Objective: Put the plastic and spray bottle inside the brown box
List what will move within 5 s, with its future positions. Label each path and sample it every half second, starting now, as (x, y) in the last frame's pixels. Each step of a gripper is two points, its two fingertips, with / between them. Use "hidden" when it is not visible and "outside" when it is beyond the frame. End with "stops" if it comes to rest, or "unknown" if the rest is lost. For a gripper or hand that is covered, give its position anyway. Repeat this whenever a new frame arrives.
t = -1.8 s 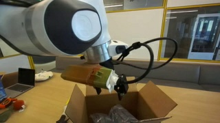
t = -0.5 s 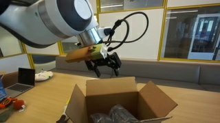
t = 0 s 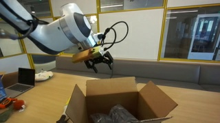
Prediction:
gripper: (111, 69)/(98, 72) (105, 66)/(94, 69) (98, 69)/(88, 72) (89, 76)/(79, 80) (86, 85)/(77, 89) (88, 92)/(80, 98) (93, 97)/(85, 102) (95, 100)/(88, 105) (94, 100)/(91, 102) (98, 92)/(97, 93) (104, 75)/(102, 76)

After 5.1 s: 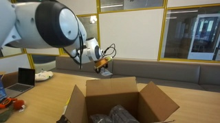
clear plastic air pillow: (106, 72) (114, 60) (114, 62) (107, 78) (108, 100) (115, 112) (120, 120) (120, 118) stops
gripper: (105, 73)/(103, 73) (116, 61)/(114, 62) (118, 63)/(116, 65) (113, 80)/(110, 81) (115, 103)/(112, 103) (125, 120)/(119, 119) outside/(114, 120) (132, 109)/(116, 105) (126, 80)/(112, 80) (108, 70)/(97, 72) (91, 72)/(79, 73)

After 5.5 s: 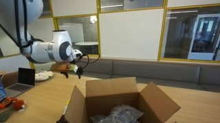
spray bottle with yellow label: (68, 109) (68, 109) (68, 109) (68, 109) (68, 109) (68, 109) (69, 109) (74, 107) (88, 91) (99, 75) (105, 59)
gripper: (80, 78)/(68, 78) (75, 86)/(64, 85) (71, 93)/(60, 93) (71, 100)/(61, 100) (73, 106)/(63, 105) (73, 109)/(63, 108) (72, 109)/(65, 109) (80, 107)/(73, 106) (94, 92)/(88, 92) (106, 76)/(100, 76) (112, 60)/(105, 60)

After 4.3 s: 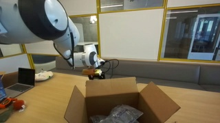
clear plastic air pillow: (121, 117) (120, 116) (119, 116) (120, 117) (120, 117) (120, 117) (120, 117) (122, 118) (125, 120) (127, 121) (130, 122)
spray bottle with yellow label: (96, 82) (102, 66) (109, 57) (116, 56) (118, 64) (112, 78) (107, 95) (110, 108) (116, 115) stops
gripper: (101, 84)/(95, 84) (110, 67)/(103, 67) (115, 56)/(108, 57) (127, 56)/(120, 59) (130, 66)/(123, 70) (124, 81)/(117, 85) (120, 102)/(113, 102) (121, 116)/(114, 111) outside/(118, 120) outside/(121, 116) outside/(120, 116)

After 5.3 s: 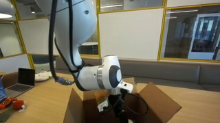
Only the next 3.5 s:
spray bottle with yellow label: (115, 122) (116, 122) (120, 122) stops
gripper: outside/(118, 118) outside/(118, 118) (130, 113)/(120, 105) (129, 87)/(117, 85) (124, 68)/(108, 67) (117, 62)/(99, 61) (114, 57)/(93, 57) (116, 59)/(94, 59)

